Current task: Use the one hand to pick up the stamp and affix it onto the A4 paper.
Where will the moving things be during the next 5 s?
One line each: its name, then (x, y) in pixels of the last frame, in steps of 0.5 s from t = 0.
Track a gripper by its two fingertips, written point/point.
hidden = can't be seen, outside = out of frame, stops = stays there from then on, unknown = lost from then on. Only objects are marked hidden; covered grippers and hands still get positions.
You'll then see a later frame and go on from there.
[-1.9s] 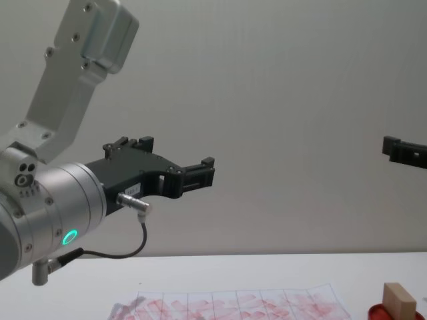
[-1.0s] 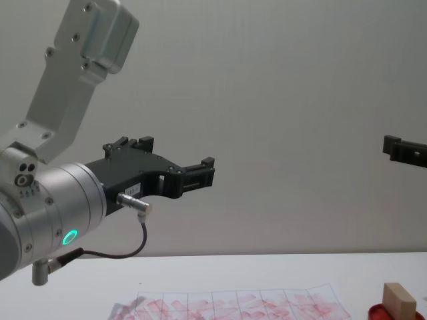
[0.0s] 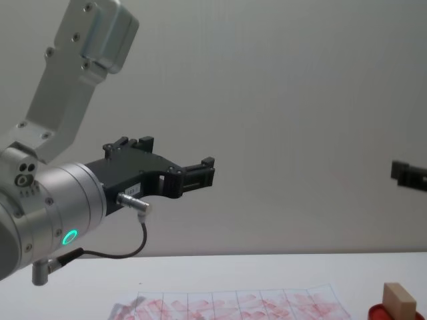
wooden block stamp: (399, 303) (399, 303) (399, 303) (399, 303) (399, 303) (399, 303) (399, 303) (399, 303) (398, 302) (391, 291) (364, 260)
robot's right gripper: (389, 174)/outside (393, 236)/outside (373, 268)/outside (353, 293)/(409, 288) (348, 315)/(405, 307) outside/(407, 314) (358, 316)/(415, 305) (365, 310)/(417, 300) (378, 306)/(406, 301) (385, 300)/(398, 297) (353, 262)/(365, 258)

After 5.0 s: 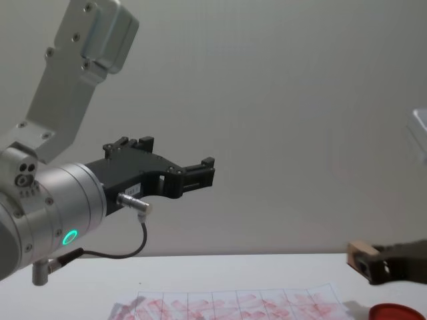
wooden block stamp: (364, 260) (312, 253) (288, 274) (286, 288) (285, 301) (285, 305) (302, 261) (343, 258) (377, 284) (391, 302) (388, 301)
robot's right gripper: (353, 262)/(365, 258) (303, 253)/(313, 249) (278, 275)/(288, 272) (279, 294)/(289, 291) (278, 316)/(287, 312) (277, 313)/(286, 309) (286, 257)/(296, 252) (338, 253)/(349, 248) (372, 288)/(384, 284) (382, 308)/(393, 304) (376, 315)/(393, 308)

